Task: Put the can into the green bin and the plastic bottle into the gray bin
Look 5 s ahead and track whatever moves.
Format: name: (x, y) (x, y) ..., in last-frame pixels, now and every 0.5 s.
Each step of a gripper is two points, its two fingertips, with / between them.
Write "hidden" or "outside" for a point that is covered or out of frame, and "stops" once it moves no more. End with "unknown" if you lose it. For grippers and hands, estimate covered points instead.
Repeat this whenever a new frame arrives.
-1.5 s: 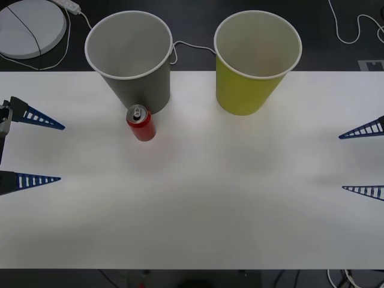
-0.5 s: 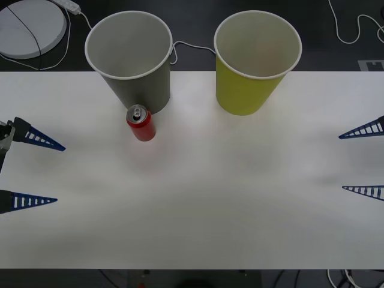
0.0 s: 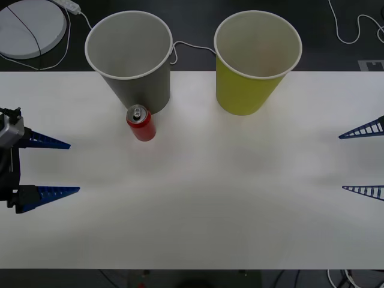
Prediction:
robot's left gripper: (77, 189)/(69, 149) (101, 165)/(75, 138) (116, 151)/(84, 132) (119, 146)/(83, 129) (129, 153)/(93, 137) (141, 154)/(108, 141) (152, 148)/(120, 138) (156, 141)/(125, 131) (157, 133)/(126, 122) (160, 125)/(129, 115) (157, 122)/(133, 114)

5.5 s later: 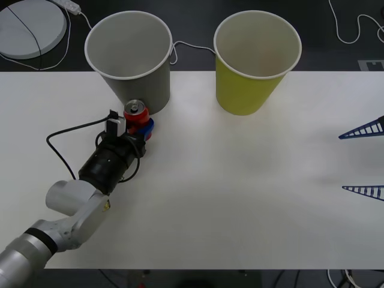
red soda can: (138, 120) (128, 128) (115, 133) (100, 135) (85, 134) (82, 118) (78, 102) (83, 88) (111, 61) (165, 33) (228, 27)
robot's left gripper: (148, 119)/(141, 117) (139, 127)/(131, 124) (126, 133)/(118, 129) (112, 139)/(104, 134) (96, 139)/(90, 134) (81, 127)/(75, 120) (89, 112)/(84, 105) (94, 102)/(89, 93) (121, 74)/(116, 64) (175, 47)/(170, 37) (232, 39)/(226, 29)

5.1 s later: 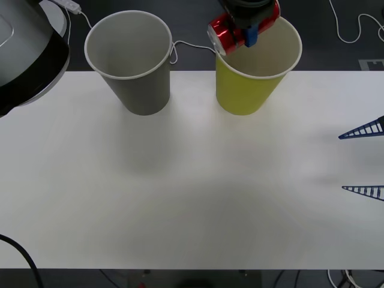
red soda can: (244, 25) (274, 18) (275, 13) (275, 23) (256, 71) stops
robot's left gripper: (247, 37)/(241, 28) (277, 29)/(270, 21) (279, 22)/(271, 15) (291, 27)/(269, 8) (282, 36)/(251, 3) (221, 50)/(197, 14) (161, 68)/(147, 25) (111, 107)/(103, 61) (67, 149)/(70, 100) (49, 192)/(62, 142) (67, 191)/(74, 142)

